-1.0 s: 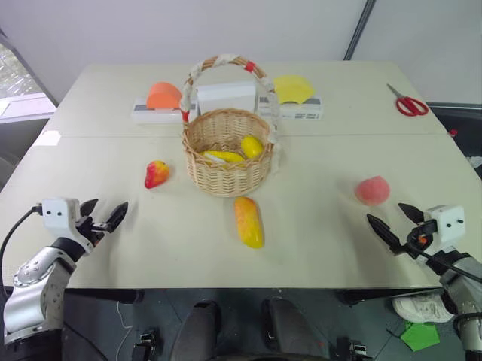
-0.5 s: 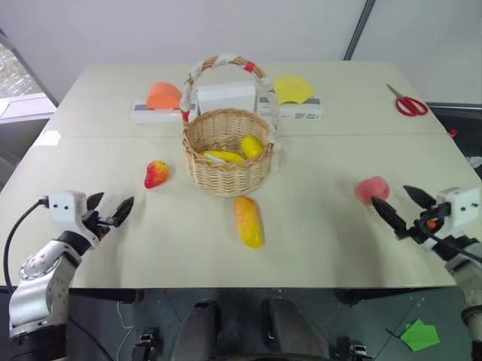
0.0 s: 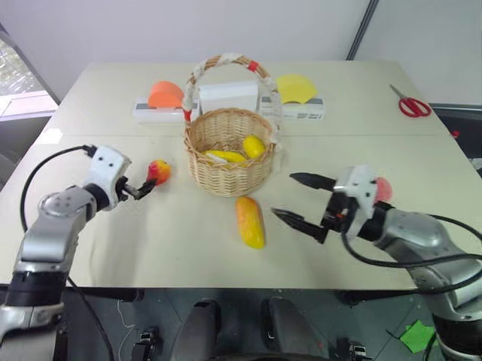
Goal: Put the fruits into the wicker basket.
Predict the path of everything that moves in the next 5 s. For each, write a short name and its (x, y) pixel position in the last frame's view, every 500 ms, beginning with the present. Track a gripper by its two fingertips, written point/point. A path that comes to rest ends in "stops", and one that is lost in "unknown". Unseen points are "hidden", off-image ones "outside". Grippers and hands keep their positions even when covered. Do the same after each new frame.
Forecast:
red and yellow pear: (157, 174) (161, 168) (172, 125) (192, 130) (213, 135) (222, 138) stops
red and yellow mango: (249, 222) (249, 222) (249, 222) (245, 223) (242, 224) (237, 226) (241, 194) (233, 128) (221, 149) stops
pink peach: (373, 190) (373, 190) (373, 190) (373, 190) (373, 190) (373, 190) (373, 190) hidden hidden (373, 190) (365, 179)
left gripper: (127, 174)/(157, 179) (154, 162)/(172, 173) (169, 120)/(188, 135) (177, 141)/(194, 162) (185, 162)/(200, 190) (187, 175)/(203, 205) (178, 170)/(196, 198) (182, 168)/(201, 194) (230, 174)/(247, 206) (260, 180)/(273, 215) (242, 183)/(258, 215)
right gripper: (271, 208)/(289, 175) (242, 218)/(260, 181) (242, 210)/(259, 173) (237, 216)/(257, 189) (233, 221)/(254, 205) (224, 226)/(242, 216) (231, 195)/(246, 183) (219, 123)/(238, 111) (279, 174)/(303, 147) (354, 181)/(377, 173) (347, 181)/(368, 174)

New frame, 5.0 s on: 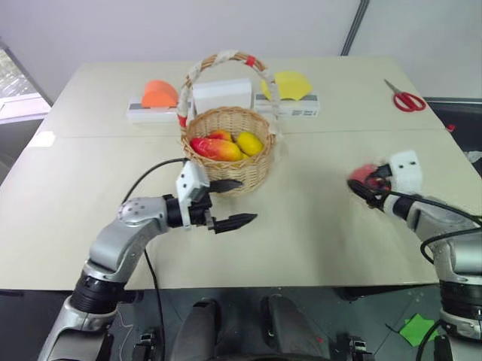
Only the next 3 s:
red and yellow mango: (221, 149) (221, 149) (221, 149) (213, 149) (244, 129) (373, 129) (373, 129)
pink peach: (365, 179) (236, 118) (236, 149) (227, 150) (264, 139) (379, 144) (379, 144)
wicker basket: (229, 135) (229, 135) (229, 135) (229, 135) (261, 122) (378, 122) (378, 122)
yellow lemon: (252, 144) hidden (252, 144) (252, 144) (274, 135) hidden hidden
left gripper: (242, 183)/(258, 215) (204, 174)/(224, 201) (193, 166)/(217, 190) (195, 162)/(219, 184) (203, 164)/(226, 187) (221, 161)/(242, 184) (190, 168)/(213, 187)
right gripper: (347, 181)/(368, 174) (219, 128)/(244, 117) (227, 145)/(252, 118) (254, 118)/(276, 111) (298, 113)/(312, 109) (419, 129)/(428, 128) (392, 159)/(427, 150)

